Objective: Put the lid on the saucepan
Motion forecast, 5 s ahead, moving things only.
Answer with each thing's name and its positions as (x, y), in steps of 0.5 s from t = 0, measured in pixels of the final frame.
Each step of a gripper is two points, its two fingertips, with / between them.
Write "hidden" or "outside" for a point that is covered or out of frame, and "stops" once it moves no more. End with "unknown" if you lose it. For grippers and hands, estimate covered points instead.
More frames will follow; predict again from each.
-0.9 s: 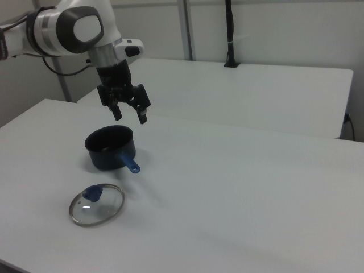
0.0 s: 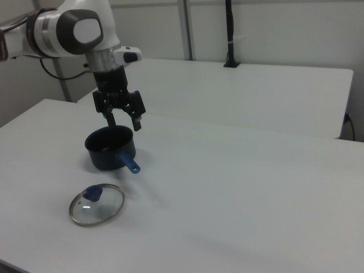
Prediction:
glass lid with blue knob: (97, 204) (97, 204) (97, 203) (97, 201) (99, 196) (104, 170) (109, 144) (110, 137) stops
gripper: (136, 130)/(113, 127) (107, 160)/(82, 158) (92, 185)/(69, 182) (99, 198)/(80, 195) (102, 189)/(87, 187) (100, 147)/(86, 146) (115, 133)/(102, 131) (108, 129)/(97, 126) (109, 131)/(98, 128) stops

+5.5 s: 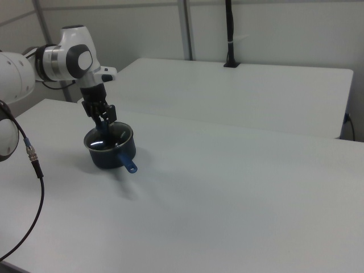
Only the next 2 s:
gripper: (110, 131)/(100, 128) (115, 131)/(103, 127) (114, 123)/(98, 117) (116, 109)/(96, 105) (128, 124)/(105, 120)

